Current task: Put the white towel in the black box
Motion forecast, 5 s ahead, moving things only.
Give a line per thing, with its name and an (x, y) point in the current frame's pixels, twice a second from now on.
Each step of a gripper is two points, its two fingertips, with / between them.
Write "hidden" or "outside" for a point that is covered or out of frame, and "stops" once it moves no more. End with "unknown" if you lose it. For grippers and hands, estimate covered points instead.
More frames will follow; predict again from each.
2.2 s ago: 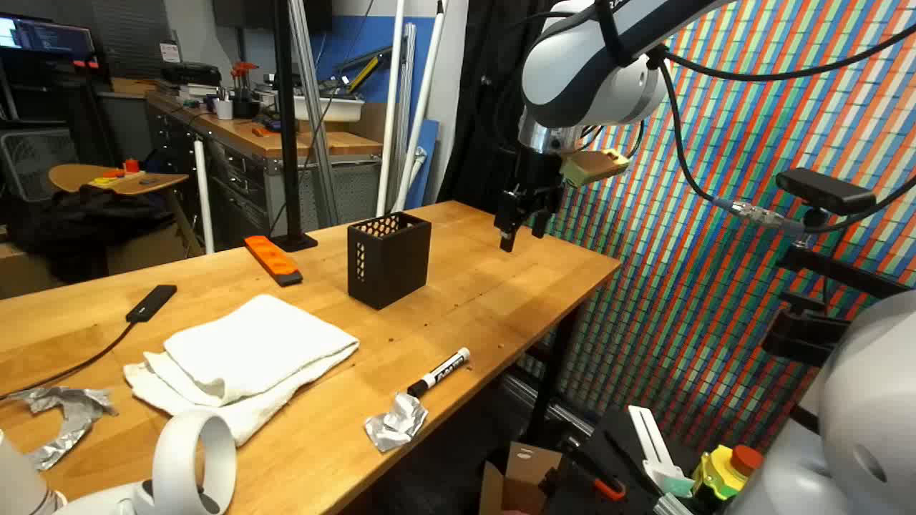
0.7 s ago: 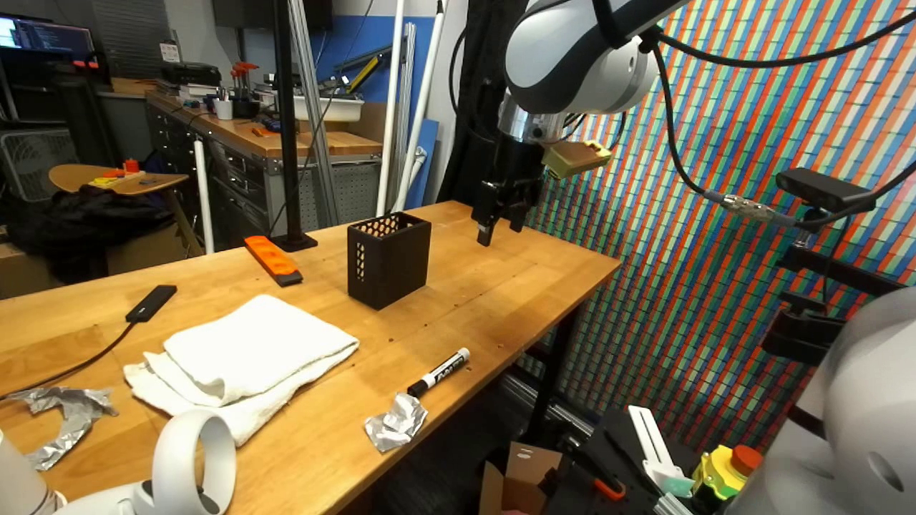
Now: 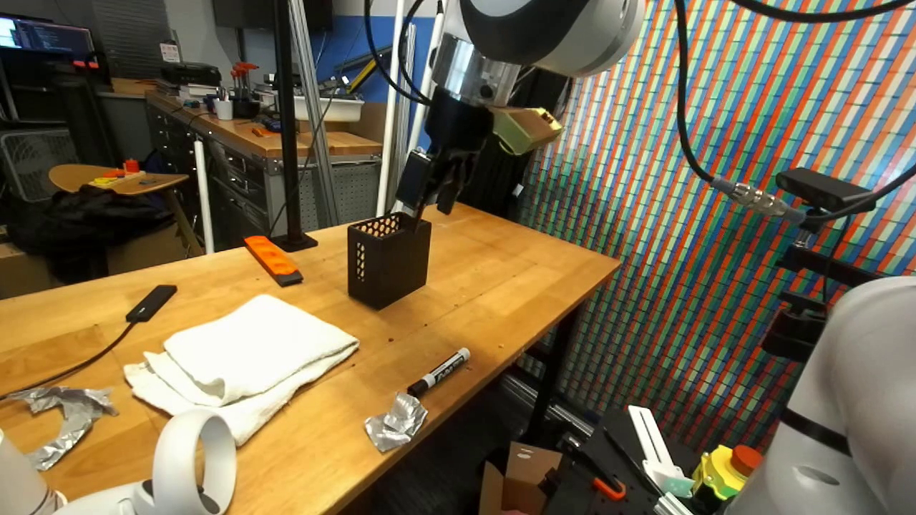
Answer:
white towel: (240, 363) (240, 363) (240, 363) (240, 364) (239, 364) (238, 363) (236, 358) (250, 318) (312, 244) (351, 218) (363, 226)
gripper: (441, 211)/(409, 230) (358, 200)/(324, 231) (251, 200)/(208, 239) (219, 250)/(182, 292) (238, 309)/(212, 354) (225, 346)/(205, 393) (211, 349)/(202, 367) (232, 292)/(228, 296) (309, 194)/(306, 197) (395, 173)/(392, 175) (406, 206)/(404, 209)

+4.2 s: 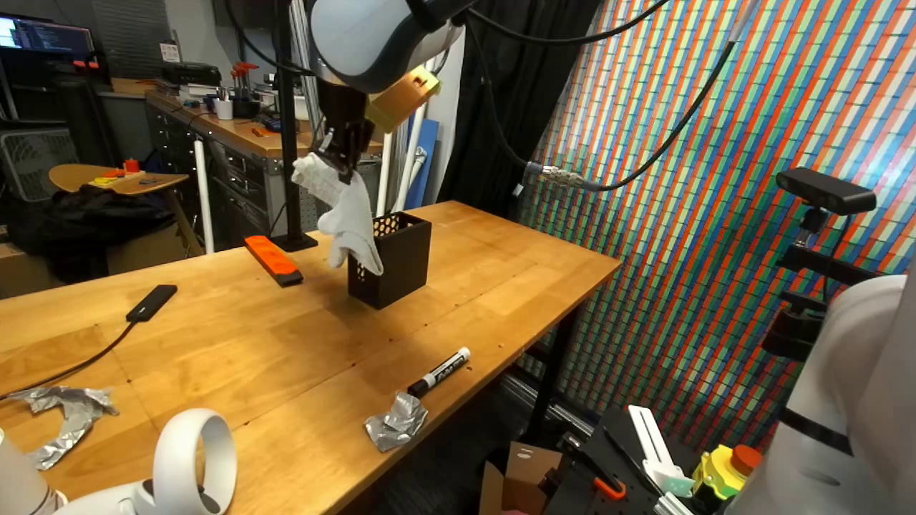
white towel: (343, 213) (356, 221) (368, 230) (380, 238) (386, 245) (392, 252) (395, 257) stops
black perforated box: (389, 259) (389, 259) (389, 259) (390, 259) (394, 265) (399, 270) (402, 274) stops
gripper: (351, 177)/(348, 180) (404, 182)/(401, 185) (407, 218)/(404, 220) (402, 228)/(399, 231) (397, 264)/(394, 266) (408, 271)/(404, 273) (425, 243)/(402, 254) (438, 211)/(404, 224) (433, 209)/(396, 224) (412, 213)/(372, 231) (402, 230)/(364, 248)

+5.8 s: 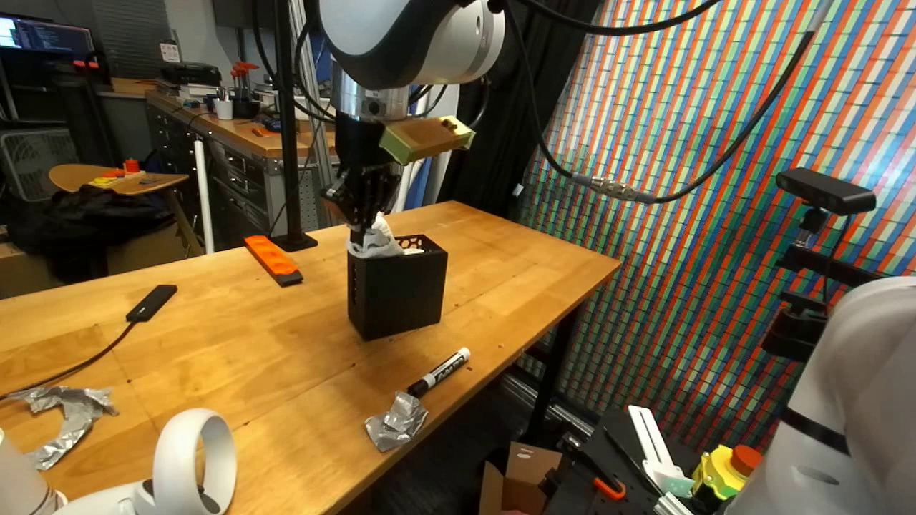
white towel: (386, 265) (383, 263) (390, 266) (406, 277) (410, 287) (408, 290) (411, 287) (411, 286) (411, 286) (411, 289) (411, 294)
gripper: (362, 240)/(359, 242) (362, 227)/(359, 228) (386, 232)/(383, 234) (406, 257)/(404, 259) (405, 284)/(403, 286) (417, 283)/(397, 294) (434, 242)/(402, 255) (432, 226)/(408, 233) (421, 236)/(418, 238) (412, 247)/(412, 247) (417, 284)/(416, 284)

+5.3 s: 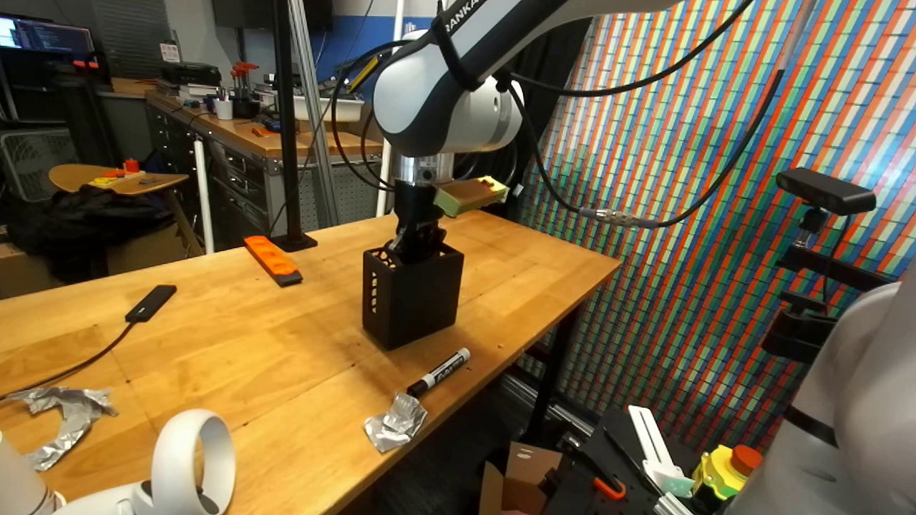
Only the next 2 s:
gripper: (415, 289)/(415, 289) (414, 287)/(413, 287) (421, 244)/(421, 244) (429, 195)/(424, 195) (433, 191)/(422, 192)

